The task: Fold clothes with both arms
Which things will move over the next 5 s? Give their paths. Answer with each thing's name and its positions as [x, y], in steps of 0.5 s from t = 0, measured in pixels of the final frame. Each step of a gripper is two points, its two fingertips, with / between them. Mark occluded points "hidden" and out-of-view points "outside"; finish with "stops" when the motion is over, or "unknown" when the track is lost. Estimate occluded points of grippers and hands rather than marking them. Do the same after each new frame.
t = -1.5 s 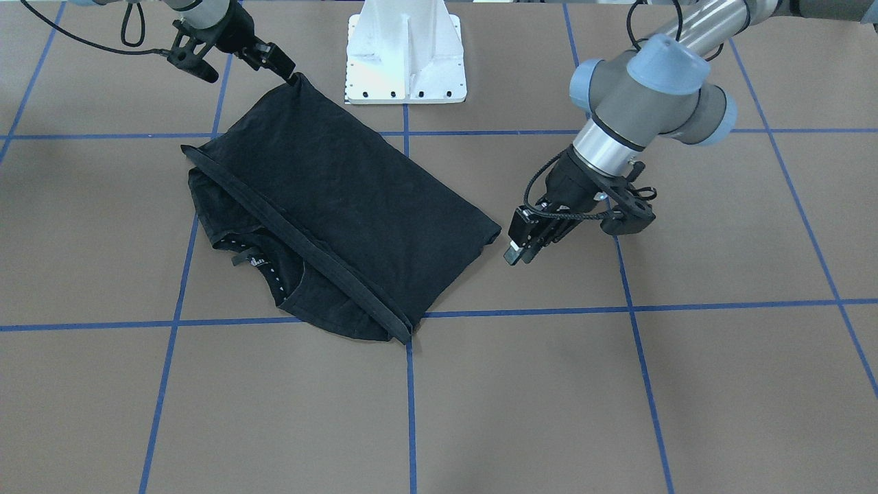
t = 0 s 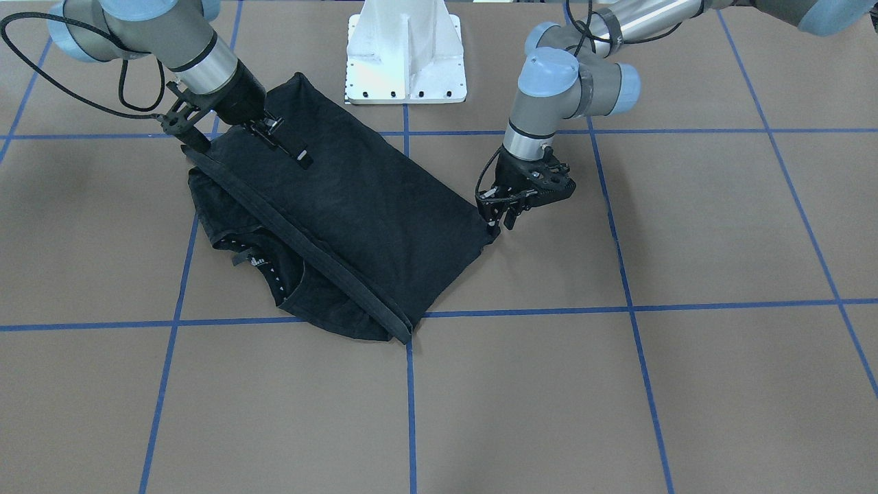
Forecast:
black t-shirt: [333, 218] [339, 221] [344, 224] [349, 228] [365, 261] [382, 297] [388, 305] [393, 311] stops
robot's left gripper: [506, 229]/[489, 233] [500, 227]/[488, 231] [492, 229]/[492, 229] [508, 245]/[508, 245] [524, 307]/[524, 307] [506, 407]/[506, 407] [505, 445]/[504, 445] [549, 426]/[503, 427] [585, 331]/[537, 325] [593, 285]/[547, 278] [596, 284]/[551, 280]
robot's right gripper: [309, 166]/[279, 149] [305, 168]/[276, 151] [302, 170]/[273, 152] [296, 174]/[268, 155] [286, 180]/[259, 161] [280, 187]/[253, 167] [285, 200]/[259, 181] [328, 193]/[297, 176] [354, 169]/[312, 166] [347, 152]/[310, 162] [352, 154]/[330, 162]

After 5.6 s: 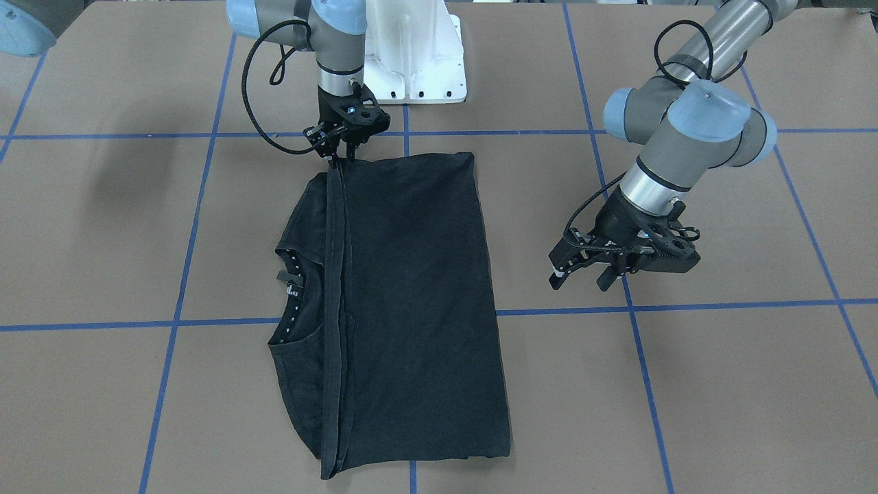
robot's right gripper: [350, 161]/[333, 167] [345, 165]/[333, 169] [335, 169]/[335, 169] [318, 165]/[318, 165] [306, 159]/[306, 159] [312, 157]/[301, 158] [337, 162]/[299, 153] [328, 176]/[297, 158] [321, 194]/[299, 178] [311, 193]/[289, 177] [314, 190]/[292, 172]

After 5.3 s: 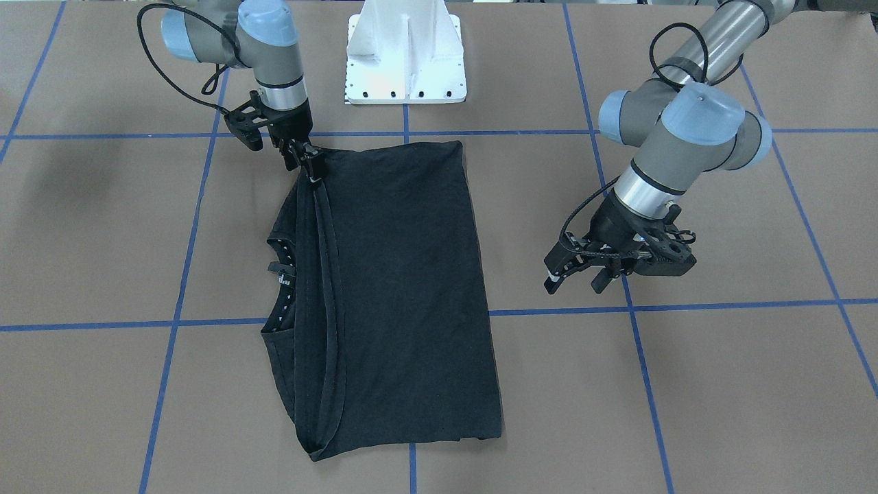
robot's left gripper: [593, 291]/[549, 290] [592, 291]/[548, 290] [592, 291]/[549, 290] [587, 287]/[545, 289] [524, 236]/[489, 234] [492, 170]/[465, 169] [478, 152]/[452, 152] [467, 136]/[440, 137] [461, 142]/[439, 144] [455, 144]/[440, 145] [450, 144]/[440, 145]
robot's right gripper: [314, 189]/[293, 171] [312, 189]/[298, 176] [305, 185]/[304, 184] [306, 177]/[305, 176] [304, 174]/[303, 173] stops

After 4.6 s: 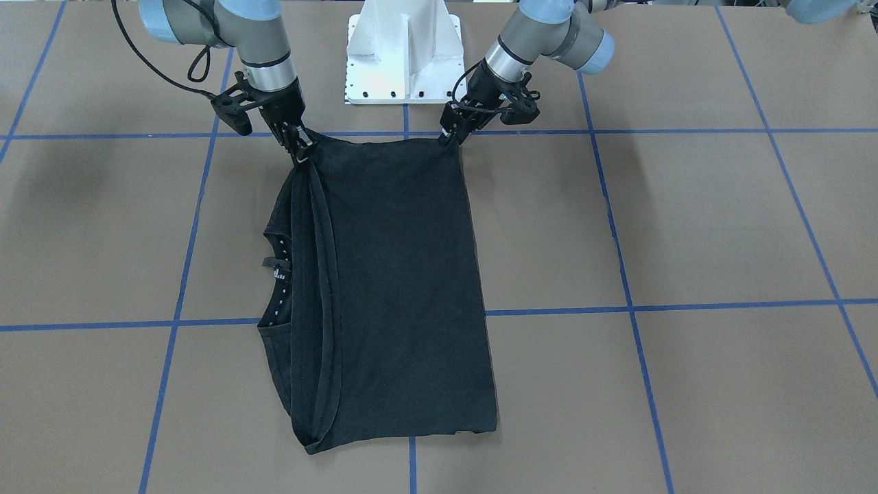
black t-shirt: [383, 294] [382, 291] [382, 289] [379, 282] [376, 274] [374, 278] [374, 294] [373, 309] [373, 318] stops
robot's left gripper: [454, 144]/[439, 145] [448, 144]/[442, 145] [445, 136]/[445, 136] [446, 98]/[445, 98] [449, 104]/[448, 104] [466, 205]/[466, 205] [472, 282]/[471, 282] [501, 356]/[485, 364] [534, 356]/[501, 368] [583, 311]/[540, 305] [625, 288]/[580, 277]
robot's right gripper: [303, 170]/[302, 169] [303, 170]/[302, 169] [302, 168]/[301, 167] [294, 134]/[293, 133] [281, 162]/[280, 161] [281, 249]/[280, 248] [284, 325]/[283, 323] [301, 411]/[284, 390] [308, 407]/[271, 370] [371, 326]/[344, 310] [399, 300]/[399, 300]

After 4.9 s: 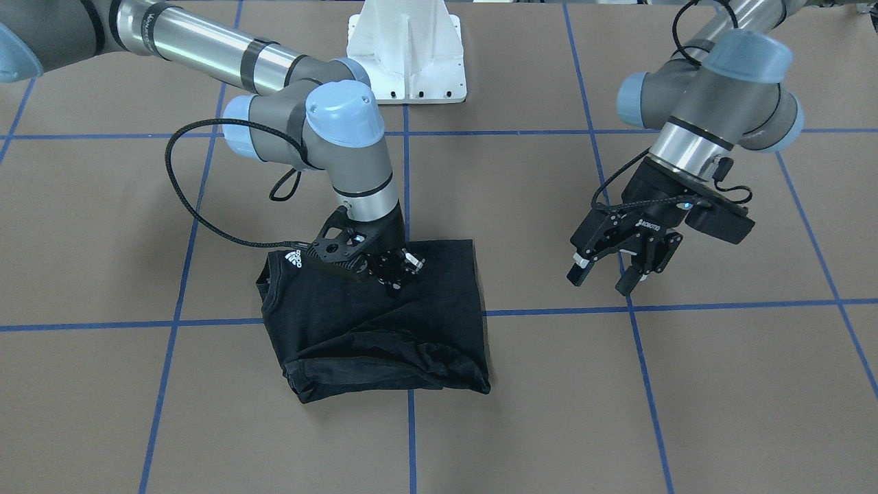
black t-shirt: [373, 318] [373, 330] [372, 342] stops
robot's left gripper: [619, 293]/[574, 283] [633, 279]/[588, 266] [630, 273]/[587, 260] [632, 274]/[589, 262] [632, 273]/[588, 261] [630, 269]/[587, 256] [627, 262]/[585, 247] [630, 262]/[586, 249] [670, 277]/[614, 262] [789, 281]/[725, 259] outside/[875, 230]
robot's right gripper: [396, 295]/[396, 295] [410, 341]/[410, 341] [384, 401]/[384, 401] [377, 424]/[377, 424] [340, 361]/[340, 361] [320, 348]/[320, 348] [268, 409]/[268, 409] [183, 444]/[183, 444] [27, 409]/[20, 407] outside outside

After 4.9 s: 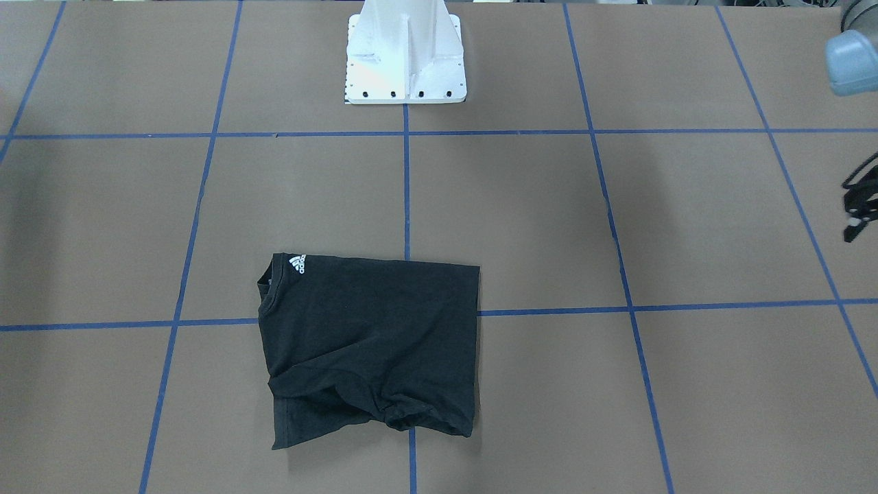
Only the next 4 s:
robot's left gripper: outside/[847, 238] outside outside outside outside outside stops

